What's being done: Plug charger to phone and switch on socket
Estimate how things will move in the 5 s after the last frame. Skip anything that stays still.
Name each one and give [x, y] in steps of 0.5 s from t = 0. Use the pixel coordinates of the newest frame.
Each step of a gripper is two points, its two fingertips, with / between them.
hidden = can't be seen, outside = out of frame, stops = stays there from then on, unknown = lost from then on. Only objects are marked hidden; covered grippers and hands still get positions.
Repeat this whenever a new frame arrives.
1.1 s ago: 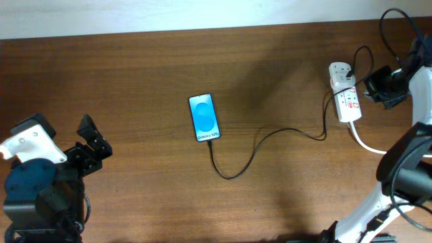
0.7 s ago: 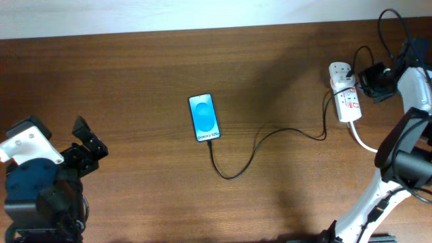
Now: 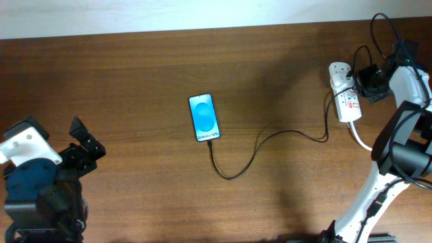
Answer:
robot's left gripper: [33, 146]/[77, 121] [34, 148]/[79, 123] [34, 148]/[79, 123] [35, 150]/[79, 125] [37, 155]/[82, 130] [37, 155]/[82, 130] [37, 155]/[82, 130] [37, 155]/[82, 131] [37, 155]/[82, 131] [37, 155]/[82, 131] [44, 170]/[85, 146]
robot's right gripper: [352, 88]/[352, 88] [348, 89]/[348, 89] [353, 86]/[353, 87] [350, 91]/[350, 91] [431, 68]/[431, 68] [419, 65]/outside [398, 87]/outside [332, 136]/[367, 137] [317, 138]/[351, 142] [310, 143]/[345, 144] [310, 143]/[345, 144]

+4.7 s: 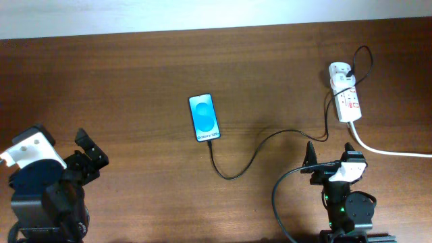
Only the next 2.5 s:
robot's left gripper: [38, 156]/[82, 132] [77, 162]/[115, 149] [109, 154]/[147, 156] [110, 154]/[147, 156] [102, 158]/[138, 154] [102, 158]/[138, 154]

